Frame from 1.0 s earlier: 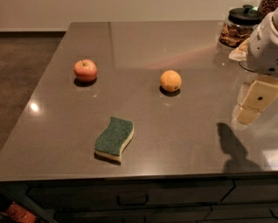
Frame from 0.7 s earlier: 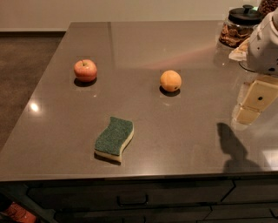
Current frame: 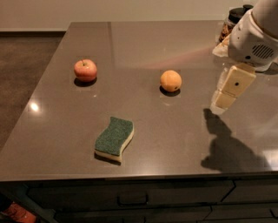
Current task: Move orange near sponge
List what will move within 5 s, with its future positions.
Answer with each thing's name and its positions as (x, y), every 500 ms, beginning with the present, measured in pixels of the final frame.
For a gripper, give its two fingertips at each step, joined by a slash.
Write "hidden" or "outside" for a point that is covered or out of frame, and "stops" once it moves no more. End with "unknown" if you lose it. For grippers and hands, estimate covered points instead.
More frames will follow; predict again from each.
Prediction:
orange: (171, 81) (171, 81) (171, 81) (171, 81) (171, 81) (169, 81) (165, 81) (158, 87) (142, 103) (137, 108) (136, 110)
robot gripper: (216, 111)/(214, 52) (193, 103)/(195, 51) (174, 98)/(179, 53) (167, 96)/(172, 57) (164, 95)/(167, 65) (161, 93)/(163, 72) (158, 93)/(159, 73) (151, 100)/(150, 80) (136, 118)/(132, 96) (132, 124)/(127, 101) (132, 125)/(127, 102)

